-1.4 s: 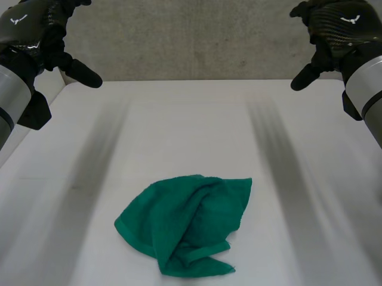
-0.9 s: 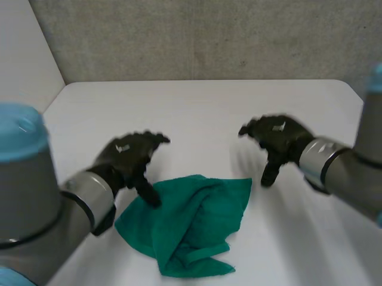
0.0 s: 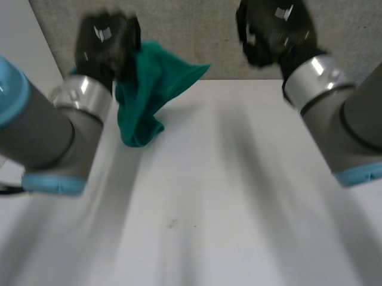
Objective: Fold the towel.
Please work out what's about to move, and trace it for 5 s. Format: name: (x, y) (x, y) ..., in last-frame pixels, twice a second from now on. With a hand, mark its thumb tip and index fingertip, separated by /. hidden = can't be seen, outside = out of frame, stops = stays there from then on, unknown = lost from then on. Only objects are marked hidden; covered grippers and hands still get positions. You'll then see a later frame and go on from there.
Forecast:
green towel: (146, 87) (158, 162) (157, 163) (156, 163) (163, 155) (184, 151) (207, 172) (210, 178) (209, 179) (214, 142) (215, 159)
left robot hand: (131, 71)/(137, 45) (144, 244)/(164, 184) (141, 222)/(156, 174) (139, 200)/(148, 164) (133, 171)/(138, 145) (125, 154)/(127, 135) (120, 171)/(124, 155) (131, 179)/(138, 144) (128, 181)/(134, 160) (95, 121)/(95, 92) (113, 133)/(114, 105)
right robot hand: (251, 60)/(242, 40) (233, 169)/(213, 123) (216, 165)/(201, 130) (199, 160)/(189, 137) (204, 137)/(196, 120) (231, 112)/(220, 96) (240, 129)/(227, 113) (245, 148)/(231, 129) (250, 155)/(234, 135) (306, 110)/(289, 87) (263, 119)/(247, 102)

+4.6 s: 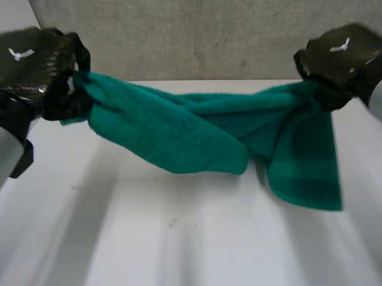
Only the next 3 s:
green towel: (215, 132) (215, 166) (178, 148) (168, 138) (173, 129) (180, 121) (184, 116)
left robot hand: (87, 106)/(86, 73) (119, 139)/(121, 113) (108, 98)/(107, 66) (110, 76)/(108, 43) (110, 87)/(108, 59) (109, 106)/(107, 83) (108, 117)/(106, 97)
right robot hand: (319, 99)/(303, 75) (249, 125)/(233, 108) (252, 172)/(233, 129) (245, 171)/(236, 145) (255, 155)/(245, 134) (269, 138)/(256, 116) (278, 127)/(262, 105)

